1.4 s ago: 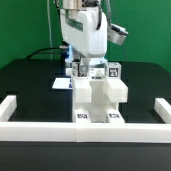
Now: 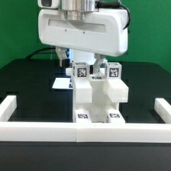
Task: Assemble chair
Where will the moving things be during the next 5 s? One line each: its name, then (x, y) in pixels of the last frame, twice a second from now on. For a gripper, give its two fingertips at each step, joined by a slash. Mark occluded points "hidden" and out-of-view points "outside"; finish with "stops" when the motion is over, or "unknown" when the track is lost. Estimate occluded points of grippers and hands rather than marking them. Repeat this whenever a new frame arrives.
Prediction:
white cube nut with tags: (81, 70) (81, 70) (81, 70) (79, 70) (77, 70) (76, 71) (76, 70) (77, 70) (79, 70) stops
white chair assembly: (98, 94) (98, 94) (98, 94) (97, 94) stops
gripper: (67, 67)/(91, 73) (64, 69)/(93, 72) (62, 70)/(93, 71) (64, 70)/(88, 70) (70, 70)/(83, 70) (70, 69)/(83, 71) (72, 69)/(83, 72) (75, 69)/(82, 72) (78, 69)/(82, 72) (75, 67)/(86, 74) (70, 67)/(92, 73)

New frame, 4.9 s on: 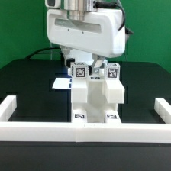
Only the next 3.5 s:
white cube nut with tags: (79, 70) (79, 70) (79, 70) (79, 70) (78, 70) (78, 70) (82, 69) (84, 69)
white chair assembly: (96, 95) (96, 95) (96, 95) (95, 95) (94, 95) (95, 94) (98, 93) (99, 92)
gripper: (71, 67)/(92, 74) (67, 68)/(94, 72) (64, 69)/(94, 71) (62, 70)/(92, 70) (70, 70)/(84, 70) (72, 69)/(85, 71) (77, 68)/(89, 70) (71, 67)/(96, 71)

